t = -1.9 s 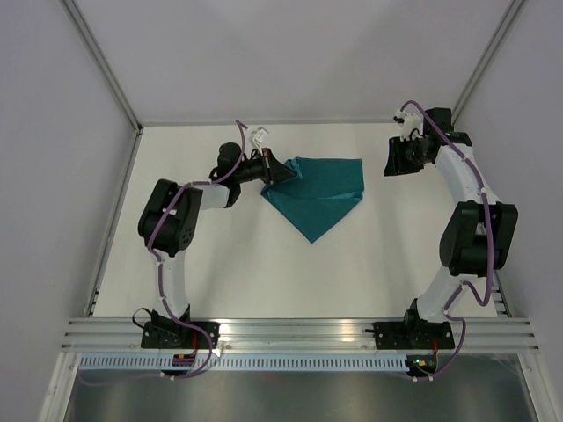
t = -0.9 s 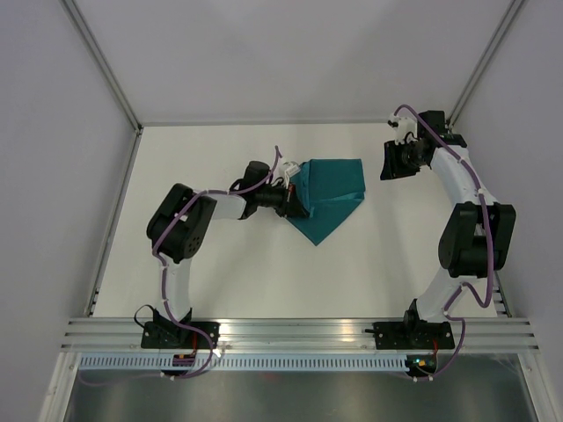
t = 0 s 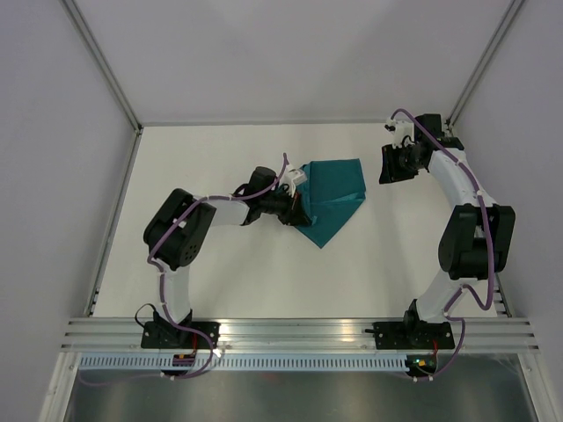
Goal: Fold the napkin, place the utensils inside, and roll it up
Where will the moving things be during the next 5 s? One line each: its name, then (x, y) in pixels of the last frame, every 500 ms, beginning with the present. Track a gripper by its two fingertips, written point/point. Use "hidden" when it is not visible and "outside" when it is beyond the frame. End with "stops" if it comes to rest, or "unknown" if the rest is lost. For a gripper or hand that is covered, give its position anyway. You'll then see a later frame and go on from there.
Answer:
robot's left gripper: (310, 222)/(311, 223) (309, 222)/(314, 227) (294, 158)/(306, 163) (261, 178)/(267, 179) (264, 187)/(266, 187) (276, 203)/(278, 203) (269, 215)/(272, 214) (253, 191)/(261, 190) (247, 165)/(261, 165) (250, 174)/(264, 176) (249, 176)/(263, 178)
robot's right gripper: (381, 181)/(388, 179) (380, 181)/(387, 180) (365, 195)/(371, 194) (363, 206)/(369, 205) (361, 196)/(366, 195) (351, 181)/(356, 180) (344, 179)/(349, 177) (351, 172)/(361, 166) (337, 205)/(343, 191) (315, 222)/(318, 205) (313, 234)/(316, 218)

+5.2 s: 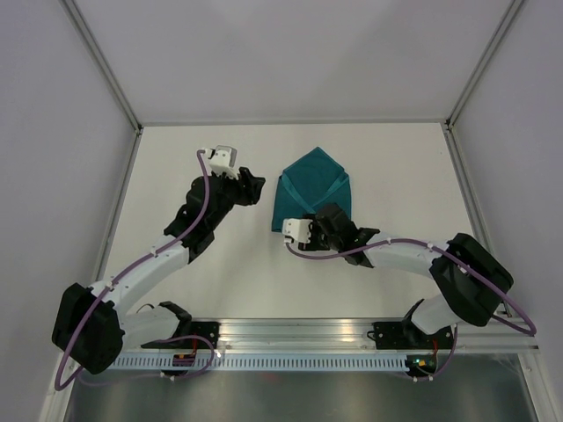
robot's left gripper: (250, 176)/(264, 178) (250, 178)/(264, 180) (252, 181)/(265, 184) (254, 181)/(268, 184) (260, 177)/(272, 181) (253, 188)/(265, 191) (261, 194)/(277, 203) (304, 206)/(314, 223) (321, 211)/(326, 230) (322, 210)/(325, 231) (319, 206)/(322, 226)
robot's right gripper: (313, 235)/(315, 219) (316, 240)/(318, 224) (315, 234)/(316, 221) (317, 228)/(318, 225) (322, 223)/(322, 222) (325, 229)/(325, 229) (327, 226)/(327, 226) (328, 224)/(328, 224) (326, 219)/(326, 219) stops

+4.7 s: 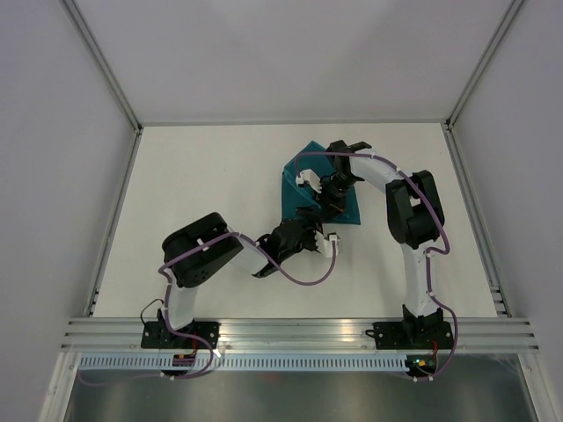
teal cloth napkin: (318, 188) (318, 188) (318, 187) (318, 187) (319, 187) (320, 185) (320, 184) (319, 194) (316, 205) stops
robot's left gripper: (319, 207)/(322, 228) (319, 208)/(322, 227) (320, 213)/(320, 220) (320, 212)/(321, 224) (321, 217)/(321, 221) (321, 219)/(321, 219) (323, 220)/(323, 220) (322, 232)/(322, 232) (316, 240)/(316, 240) (317, 234)/(317, 234) (315, 239)/(315, 239)
robot's right gripper: (327, 220)/(327, 220) (327, 219)/(327, 219) (326, 219)/(326, 219) (326, 219)/(326, 219) (326, 219)/(326, 219) (324, 219)/(325, 212) (336, 196)/(342, 187) (357, 201)/(364, 193) (365, 219)/(372, 208) (344, 238)/(347, 221) (329, 241)/(330, 223)

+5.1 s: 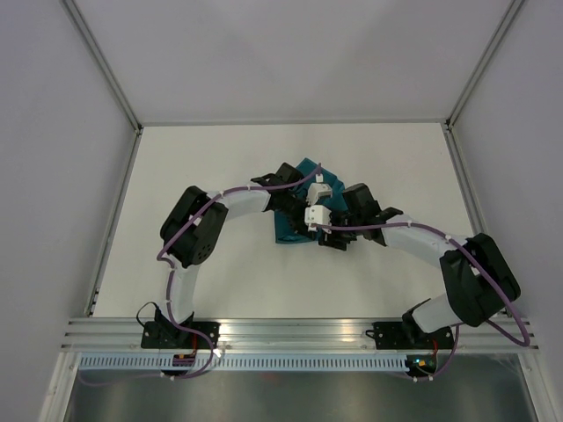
teal cloth napkin: (312, 206) (312, 206) (315, 204) (316, 203) (316, 200) (319, 204) (320, 207) stops
robot's left gripper: (315, 238)/(315, 238) (315, 238)/(315, 238) (314, 235)/(316, 238) (305, 220)/(309, 224) (287, 191)/(292, 194) (288, 194)/(296, 201) (317, 224)/(321, 237) (316, 229)/(319, 246) (319, 229)/(321, 245) (320, 238)/(320, 242) (321, 242)/(321, 242)
robot's right gripper: (324, 243)/(325, 224) (318, 242)/(318, 227) (318, 235)/(318, 232) (318, 231)/(318, 231) (320, 229)/(320, 228) (321, 232)/(321, 232) (322, 239)/(322, 239) stops

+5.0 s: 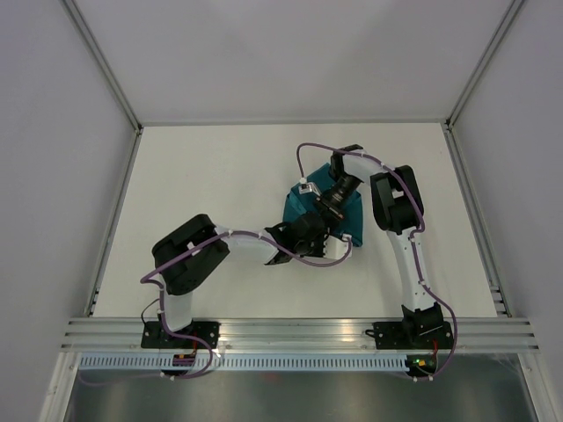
teal cloth napkin: (324, 208) (324, 211) (324, 214) (318, 216) (313, 219) (312, 220) (312, 220) (310, 220) (311, 221) (313, 223) (315, 224)
robot's left gripper: (321, 242)/(321, 242) (322, 245)/(322, 245) (322, 248)/(322, 248) (319, 247)/(319, 247) (318, 250)/(318, 250) (317, 253)/(317, 253) (317, 253)/(317, 253) (317, 248)/(318, 250) (299, 208)/(302, 210) (260, 172)/(267, 174) (276, 206)/(289, 215)
robot's right gripper: (323, 240)/(324, 238) (328, 216)/(332, 210) (360, 188)/(367, 182) (371, 220)/(376, 206) (337, 252)/(338, 233) (324, 261)/(322, 243) (322, 252)/(321, 247) (322, 251)/(322, 248) (323, 251)/(322, 248) (323, 252)/(323, 251) (323, 256)/(323, 255)

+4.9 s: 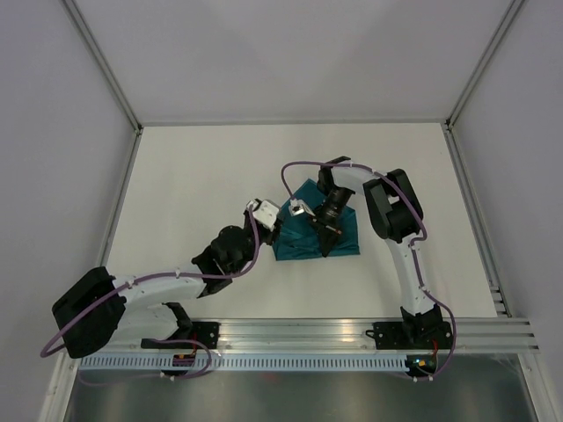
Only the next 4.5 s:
teal cloth napkin: (315, 224) (315, 224) (315, 224) (315, 224) (312, 222) (309, 224) (305, 224) (307, 229) stops
robot's left gripper: (273, 203)/(286, 212) (307, 240)/(316, 254) (318, 250)/(322, 265) (315, 247)/(319, 257) (320, 253)/(320, 253) (315, 250)/(315, 250) (316, 251)/(316, 251) (316, 261)/(316, 261) (315, 262)/(315, 262) (310, 254)/(312, 256)
robot's right gripper: (323, 256)/(323, 254) (323, 256)/(323, 255) (323, 256)/(323, 255) (323, 256)/(323, 255) (323, 253)/(323, 250) (342, 206)/(345, 198) (338, 243)/(341, 228) (323, 263)/(321, 246) (318, 261)/(317, 254) (315, 258)/(314, 254)

